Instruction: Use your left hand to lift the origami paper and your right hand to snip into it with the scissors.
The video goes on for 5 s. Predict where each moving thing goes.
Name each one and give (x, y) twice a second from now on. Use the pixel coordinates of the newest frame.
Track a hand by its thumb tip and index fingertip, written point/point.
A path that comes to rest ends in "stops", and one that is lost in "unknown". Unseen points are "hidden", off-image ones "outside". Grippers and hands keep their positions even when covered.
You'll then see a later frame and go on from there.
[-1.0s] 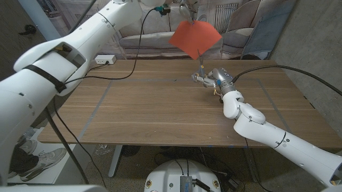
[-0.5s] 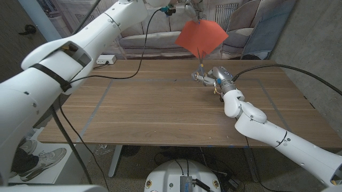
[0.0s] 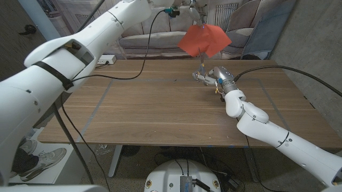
red origami paper: (204, 40) (203, 41) (201, 39) (198, 41) (195, 42) (192, 43) (189, 45) (185, 46) (181, 56) (174, 77) (164, 94)
scissors: (202, 69) (201, 69) (198, 72) (198, 72) (198, 71) (199, 71) (202, 72) (205, 72) (210, 70) stops
left robot hand: (202, 28)/(203, 24) (200, 28)/(201, 25) (199, 30)/(201, 26) (195, 29)/(197, 26) (191, 28)/(194, 25) (188, 29)/(190, 26) (185, 31)/(187, 28) (182, 33)/(184, 30) (180, 35)/(183, 32) (177, 38)/(182, 33) (177, 37)/(181, 30)
right robot hand: (194, 76)/(204, 75) (193, 76)/(203, 75) (196, 81)/(202, 75) (196, 80)/(202, 75) (196, 79)/(202, 74) (197, 79)/(204, 74) (199, 79)/(206, 74) (202, 78)/(209, 74) (207, 77)/(214, 72) (208, 75)/(216, 70) (208, 74)/(215, 70)

